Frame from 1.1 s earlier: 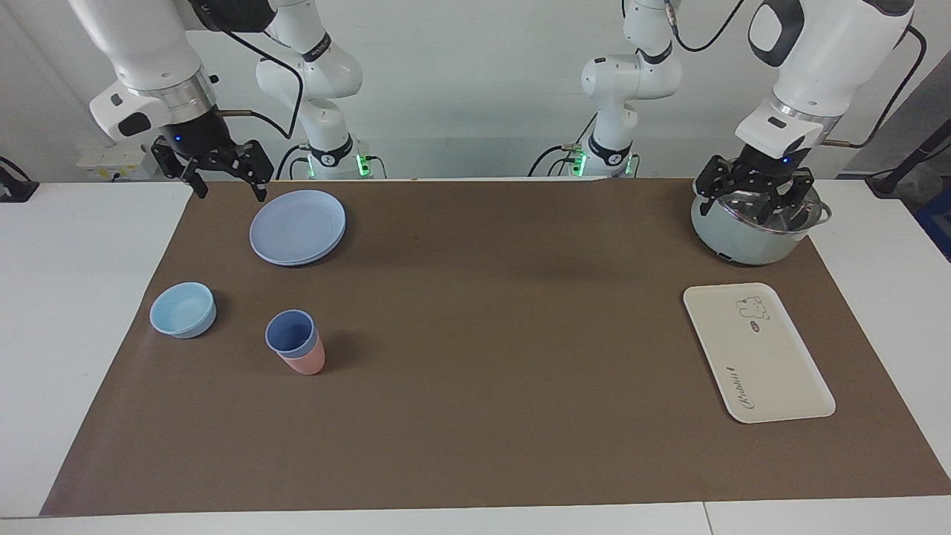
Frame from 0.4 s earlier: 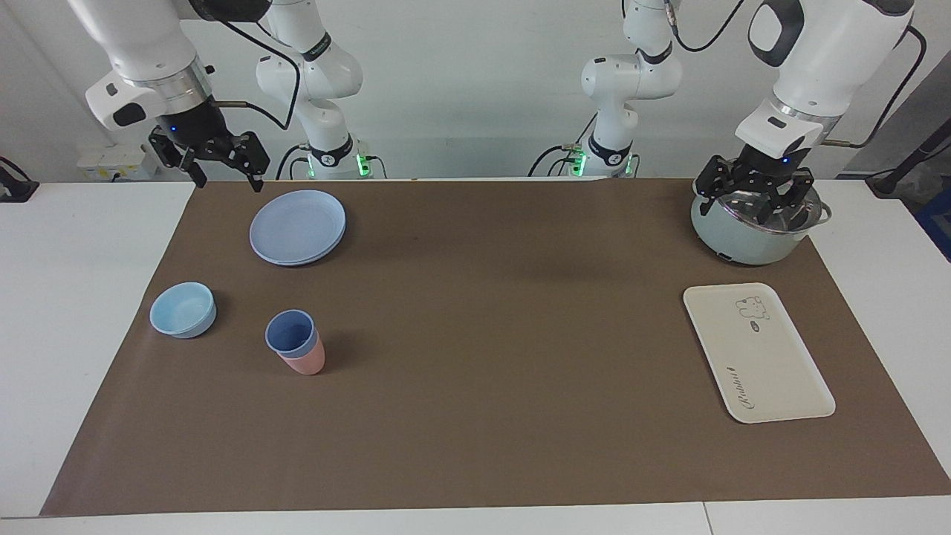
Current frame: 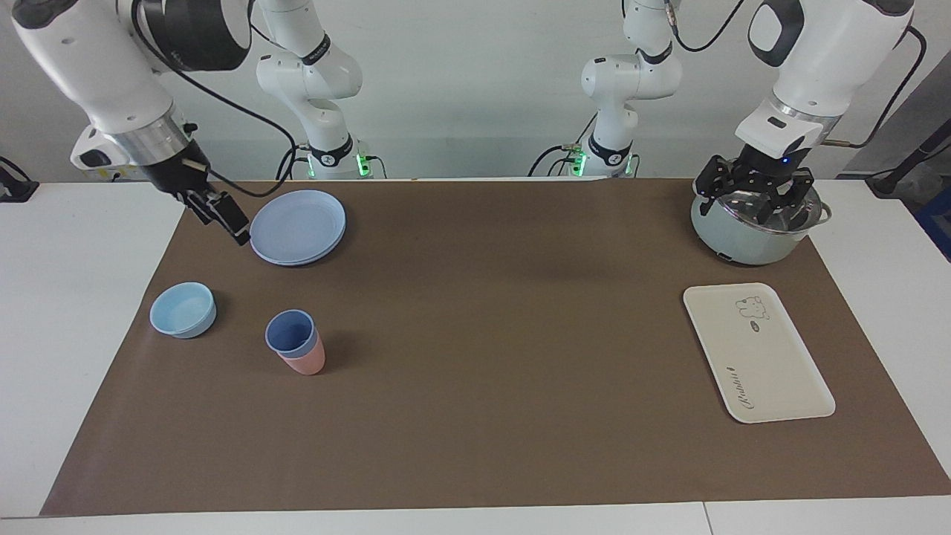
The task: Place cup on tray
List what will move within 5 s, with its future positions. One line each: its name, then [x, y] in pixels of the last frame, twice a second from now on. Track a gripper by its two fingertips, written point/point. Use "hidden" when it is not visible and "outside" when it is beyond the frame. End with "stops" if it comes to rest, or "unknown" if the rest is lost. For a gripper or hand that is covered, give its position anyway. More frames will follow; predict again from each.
blue cup: [294, 339] [294, 339] [294, 339] [295, 339] [297, 338] [314, 332] [338, 324] [388, 310] [452, 292] [490, 282] [495, 277]
pink cup: [300, 349] [300, 349] [300, 349] [300, 349] [301, 349] [317, 343] [340, 337] [386, 325] [448, 310] [483, 301] [488, 298]
robot's left gripper: [707, 212]/[760, 219] [706, 212]/[760, 219] [706, 212]/[760, 219] [706, 212]/[760, 219] [706, 212]/[760, 219] [706, 212]/[760, 219] [706, 212]/[759, 219] [674, 219]/[726, 222] [588, 235]/[628, 234] [523, 237]/[554, 239] [514, 278]/[541, 277]
robot's right gripper: [210, 220]/[244, 239] [211, 304]/[226, 336] [245, 350]/[250, 387] [284, 349]/[287, 387] [300, 339]/[303, 376] [316, 335]/[320, 368] [342, 327]/[347, 359] [382, 317]/[389, 350] [455, 296]/[464, 329] [478, 291]/[486, 323] [484, 286]/[493, 318]

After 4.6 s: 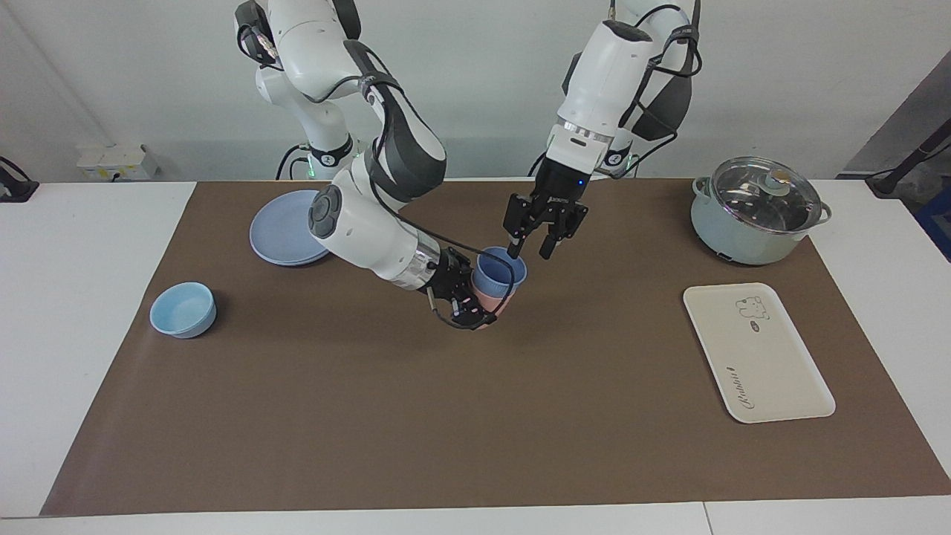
blue cup: [496, 279] [495, 277] [494, 275] [509, 230] [633, 246] [711, 284] [771, 318] [756, 323] stops
pink cup: [489, 299] [487, 297] [486, 297] [483, 294] [427, 311] [348, 328] [280, 342] [277, 340] stops
robot's left gripper: [514, 253]/[544, 254] [514, 278]/[540, 277] [514, 274]/[517, 274] [532, 223]/[535, 223] [656, 237]/[659, 236] [802, 271]/[805, 271] [794, 317]/[796, 317] [777, 319]/[787, 320] [784, 308]/[822, 311] [774, 261]/[825, 266] [719, 220]/[771, 225]
robot's right gripper: [483, 288]/[492, 320] [484, 286]/[493, 318] [481, 287]/[488, 319] [477, 285]/[485, 317] [424, 304]/[426, 338] [329, 327]/[313, 364] [298, 333]/[280, 366] [294, 331]/[278, 364] [284, 329]/[264, 366] [240, 321]/[228, 354] [216, 293]/[245, 312]

